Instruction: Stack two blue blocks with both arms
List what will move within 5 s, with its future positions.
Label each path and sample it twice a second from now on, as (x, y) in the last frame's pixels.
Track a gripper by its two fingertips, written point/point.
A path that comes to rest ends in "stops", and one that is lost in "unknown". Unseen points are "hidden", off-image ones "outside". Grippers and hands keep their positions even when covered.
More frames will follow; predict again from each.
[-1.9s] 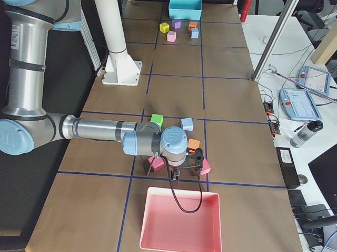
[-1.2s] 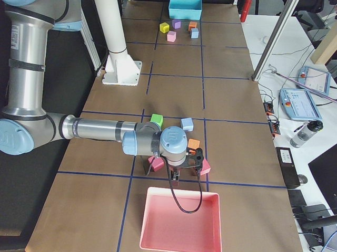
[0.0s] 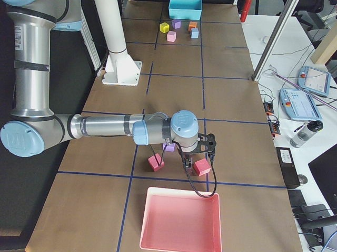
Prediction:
light blue block: hidden hidden (187, 124) (187, 124) (187, 125) (187, 125) (188, 122) (189, 117) (189, 105) (186, 87) (183, 70)
robot's right gripper: (189, 150)/(189, 169) (196, 133)/(197, 151) (194, 115)/(195, 130) (189, 112)/(191, 125) (188, 115)/(190, 127) (186, 118)/(189, 130) (188, 119)/(190, 130) (190, 118)/(192, 126) (191, 94)/(193, 100) (186, 74)/(186, 79) (185, 68)/(185, 73)

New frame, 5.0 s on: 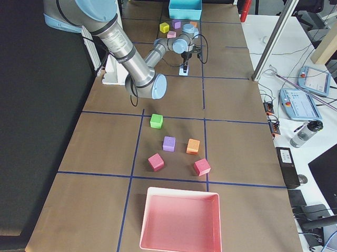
robot's left gripper: outside outside outside outside outside outside (190, 8)/(189, 12) (192, 22)/(192, 27) (193, 27)/(193, 32) stops
robot's right gripper: (185, 68)/(185, 73) (185, 69)/(185, 73) (185, 69)/(184, 75) (187, 66)/(186, 73) (193, 54)/(192, 62) (200, 58)/(201, 68) (209, 77)/(213, 89) (207, 97)/(211, 111) (203, 104)/(207, 119) stops

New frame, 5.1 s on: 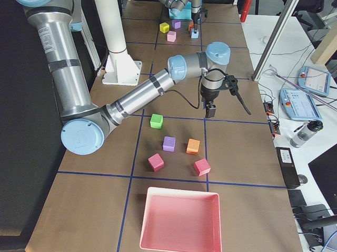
light blue block: (194, 33) (194, 33) (194, 33) (195, 33) (195, 30) (196, 28) (192, 36) (188, 47) (186, 57) (185, 61) (185, 64)
robot's left gripper: (194, 29)/(194, 34) (193, 30)/(194, 35) (192, 31)/(193, 37) (192, 32)/(193, 37) (193, 31)/(193, 35) (194, 27)/(195, 30) (190, 34)/(190, 38) (187, 47)/(187, 51) (183, 58)/(183, 62) (184, 64)/(183, 68) (183, 64)/(183, 68)
robot's right gripper: (204, 102)/(208, 117) (205, 102)/(208, 118) (205, 102)/(209, 118) (205, 102)/(209, 118) (202, 106)/(205, 122) (194, 123)/(197, 140) (186, 152)/(188, 171) (180, 159)/(180, 179) stops

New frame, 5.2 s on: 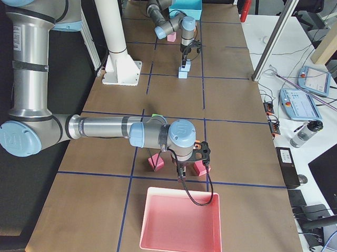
robot's left gripper: (183, 64)/(183, 68) (184, 63)/(183, 69) (184, 61)/(183, 69) (182, 54)/(181, 62) (182, 40)/(181, 47) (190, 17)/(188, 24) outside/(191, 4) outside outside stops
robot's right gripper: (181, 158)/(182, 177) (181, 158)/(182, 177) (181, 158)/(182, 177) (181, 158)/(182, 178) (178, 161)/(178, 181) (176, 164)/(177, 184) (178, 163)/(178, 183) (181, 160)/(180, 179) stops

